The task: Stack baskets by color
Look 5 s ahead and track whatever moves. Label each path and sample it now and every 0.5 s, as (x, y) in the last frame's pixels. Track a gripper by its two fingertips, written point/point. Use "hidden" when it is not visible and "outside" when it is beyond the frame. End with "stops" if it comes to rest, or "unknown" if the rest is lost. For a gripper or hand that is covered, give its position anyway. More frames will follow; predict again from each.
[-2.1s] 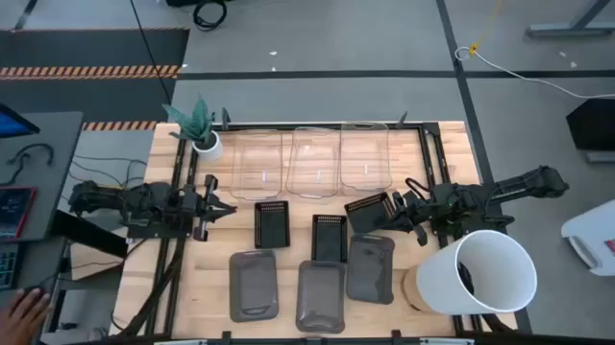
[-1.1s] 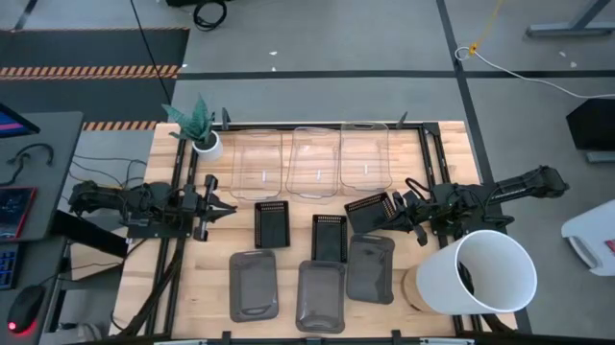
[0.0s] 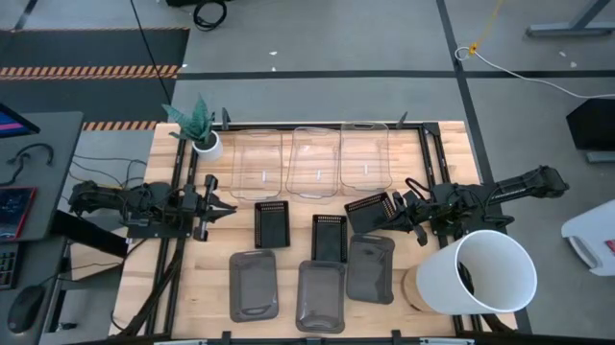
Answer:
robot's right gripper: (381, 228)/(381, 227) (381, 228)/(381, 227) (381, 228)/(381, 227) (381, 228)/(381, 227) (385, 221)/(384, 220) (390, 216)/(390, 216) (382, 212)/(382, 211) (377, 202)/(377, 201) (381, 202)/(380, 202) (378, 204)/(378, 204) (377, 209)/(376, 208)

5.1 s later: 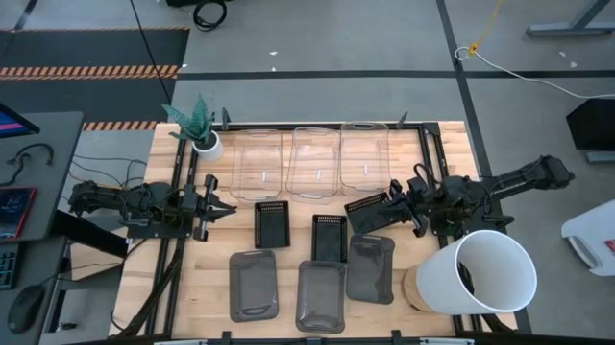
robot's right gripper: (376, 211)/(376, 211) (377, 215)/(376, 214) (377, 217)/(377, 216) (373, 212)/(373, 211) (370, 191)/(370, 191) (370, 181)/(371, 180) (362, 186)/(364, 178) (362, 195)/(364, 184) (363, 193)/(364, 185) (366, 190)/(366, 189) (376, 184)/(376, 184)

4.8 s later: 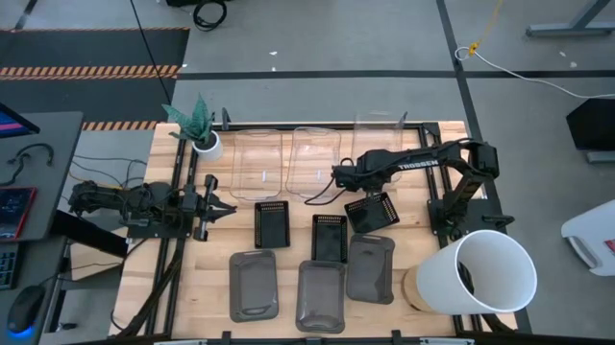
clear plastic container: (377, 149) (358, 145) (339, 140) (324, 141) (320, 146) (328, 157) (337, 163) stops
clear plastic container: (313, 163) (313, 163) (313, 163) (313, 163) (317, 163) (327, 164) (337, 165) stops
robot's right gripper: (373, 184)/(373, 184) (367, 180)/(367, 180) (332, 181)/(332, 181) (312, 184)/(312, 184) (317, 188)/(317, 188) (324, 194)/(324, 194) (334, 199)/(334, 197) (329, 200)/(330, 192) (291, 200)/(291, 191) (265, 201)/(264, 193) (262, 203)/(262, 195)

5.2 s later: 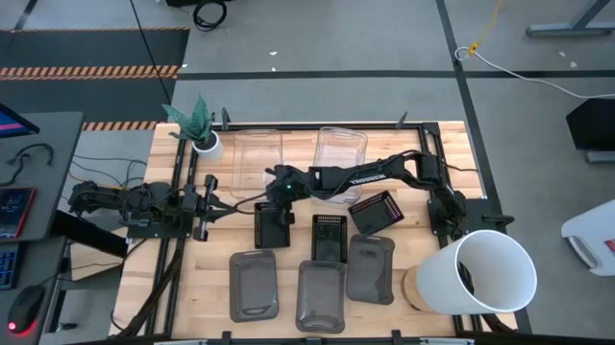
clear plastic container: (257, 165) (262, 160) (284, 148) (305, 137) (325, 130) (341, 143) (345, 157) (342, 167) (340, 172) (340, 169) (342, 156)
robot's right gripper: (267, 204)/(266, 196) (268, 196)/(268, 194) (273, 191)/(273, 190) (289, 176)/(289, 176) (327, 176)/(327, 176) (346, 191)/(346, 190) (344, 200)/(344, 200) (345, 205)/(345, 203) (339, 208)/(340, 202) (331, 208)/(331, 201) (334, 184)/(336, 176)

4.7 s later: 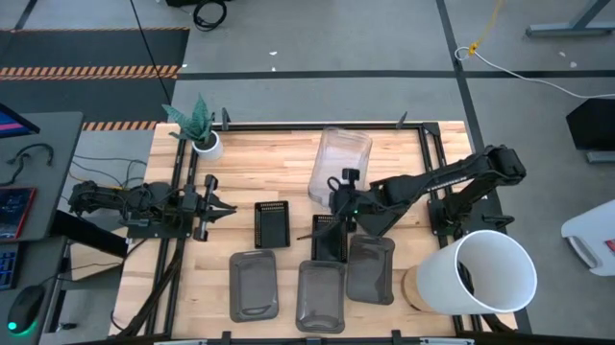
clear plastic container: (340, 169) (344, 152) stops
clear plastic container: (340, 170) (344, 153) stops
clear plastic container: (340, 167) (344, 149) stops
small black basket: (330, 238) (330, 238) (330, 238) (330, 238) (330, 238) (330, 238) (329, 235) (332, 222) (351, 211) (374, 205) (382, 210)
robot's right gripper: (331, 200)/(331, 193) (335, 180)/(337, 173) (327, 210)/(328, 202) (326, 220)/(327, 212) (328, 223)/(328, 213) (331, 222)/(331, 215) (331, 218)/(331, 217) (336, 200)/(336, 199) (362, 190)/(362, 189) (388, 179)/(389, 178) (399, 189)/(400, 189)

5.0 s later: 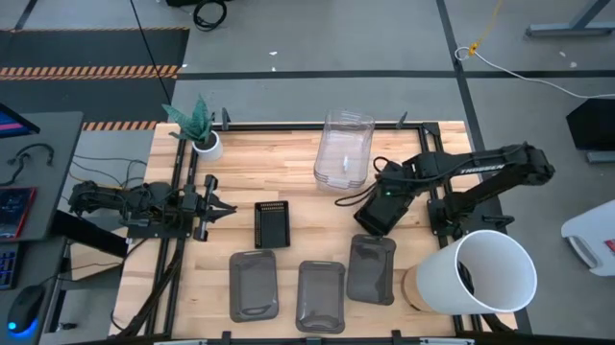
small black basket: (382, 210) (387, 217) (385, 217) (388, 213) (390, 210) (395, 202) stops
small black basket: (381, 213) (386, 218) (385, 218) (388, 214) (390, 211) (395, 203) stops
robot's right gripper: (399, 189)/(400, 189) (401, 199)/(402, 198) (399, 199)/(402, 195) (390, 201)/(394, 195) (395, 199)/(398, 193) (393, 192)/(397, 186) (363, 210)/(366, 203) (327, 231)/(328, 224) (288, 241)/(286, 233) (280, 248)/(278, 240) (284, 254)/(280, 241)

